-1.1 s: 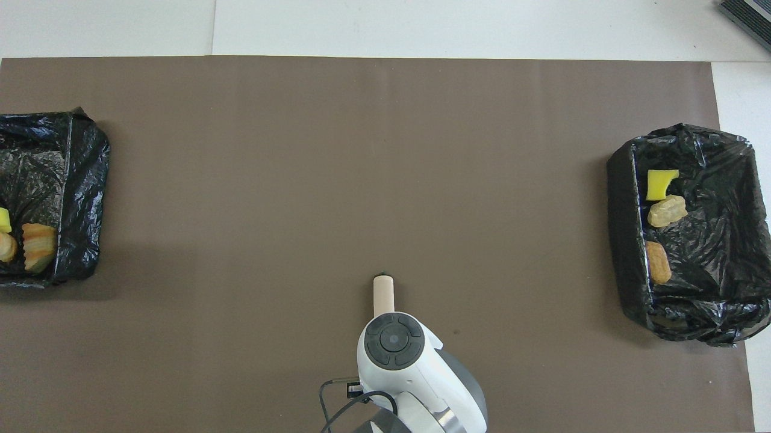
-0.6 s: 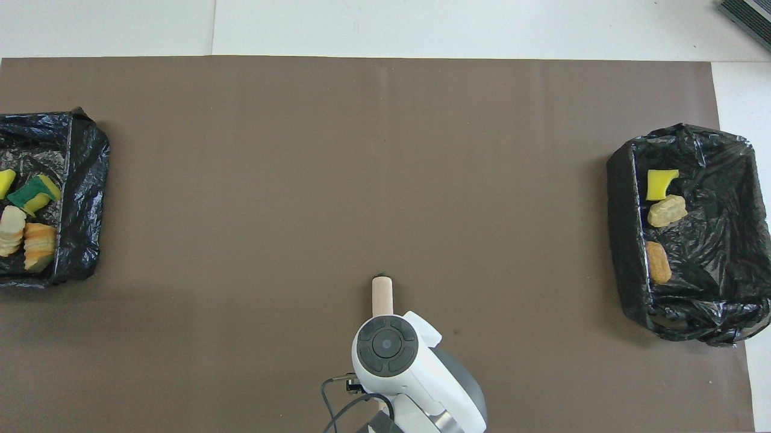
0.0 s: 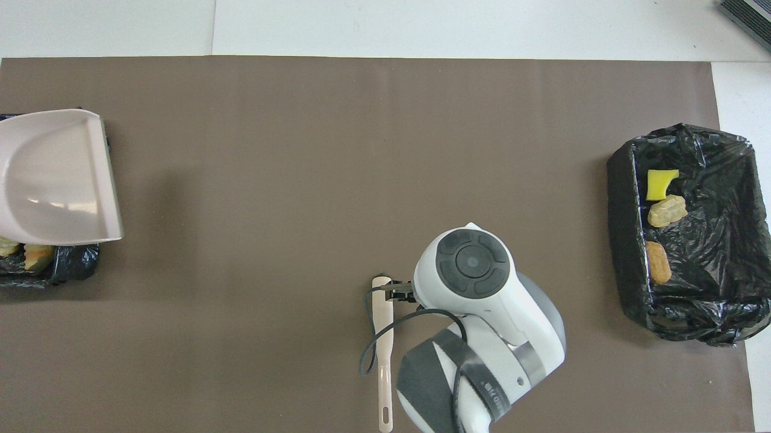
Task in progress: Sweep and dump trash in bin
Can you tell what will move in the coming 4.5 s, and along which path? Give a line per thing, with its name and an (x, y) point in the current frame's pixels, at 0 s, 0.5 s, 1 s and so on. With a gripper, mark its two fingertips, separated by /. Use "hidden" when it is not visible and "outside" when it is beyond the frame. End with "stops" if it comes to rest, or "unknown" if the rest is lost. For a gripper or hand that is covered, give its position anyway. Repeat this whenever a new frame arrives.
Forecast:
beige dustpan: (42, 177) (227, 172) (317, 175) (355, 182) (367, 180) stops
robot's left gripper: outside (170, 215)/(159, 202) (309, 226)/(293, 223) (373, 229)/(357, 230) (389, 215)/(365, 219) (357, 214)/(311, 213) (248, 223)/(195, 222) (159, 241)/(100, 237) (65, 224)/outside (36, 215)/outside
robot's right gripper: (455, 292)/(406, 293) (509, 233)/(456, 232) (600, 196)/(541, 197) (723, 200)/(655, 196) outside/(731, 217) outside/(718, 233) outside/(711, 236) outside/(708, 236) (761, 234)/(693, 236) (760, 234)/(692, 236)

